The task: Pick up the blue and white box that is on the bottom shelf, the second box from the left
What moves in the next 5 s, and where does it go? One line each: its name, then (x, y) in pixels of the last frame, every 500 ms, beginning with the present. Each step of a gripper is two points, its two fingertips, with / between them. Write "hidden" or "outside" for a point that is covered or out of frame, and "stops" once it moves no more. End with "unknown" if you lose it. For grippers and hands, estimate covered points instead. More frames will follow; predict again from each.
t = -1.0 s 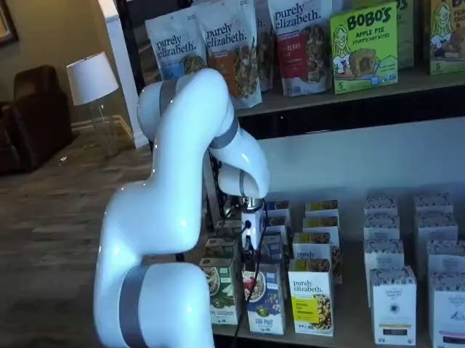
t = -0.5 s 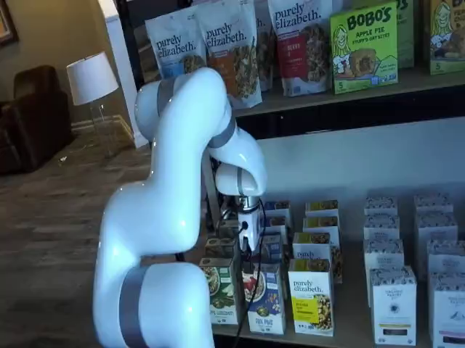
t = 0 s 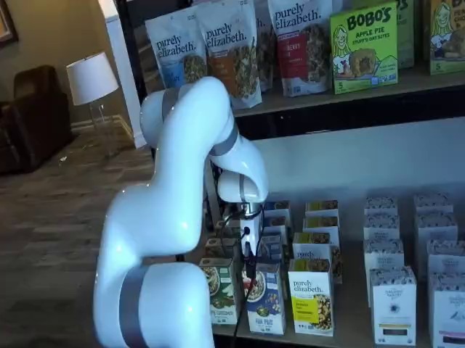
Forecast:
gripper: (251, 274)/(257, 255) (255, 273)/(260, 254) (258, 275)/(263, 256) (260, 277)/(265, 258) (260, 282)/(264, 264) (257, 288)/(262, 269) (257, 291)/(263, 272) (258, 290)/(262, 275) (258, 290)/(261, 278) stops

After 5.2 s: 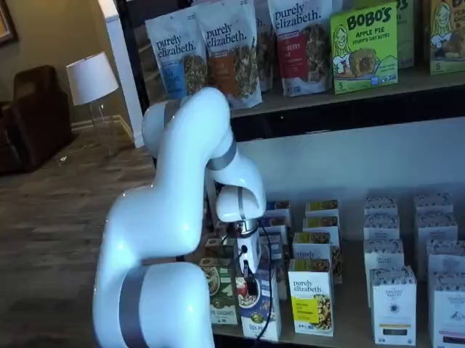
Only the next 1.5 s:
blue and white cereal box: (259, 302) (250, 300) (242, 298) (237, 297)
gripper: (253, 290)/(257, 278) (246, 288)/(250, 275) (236, 286)/(240, 273) (227, 279)/(232, 265)

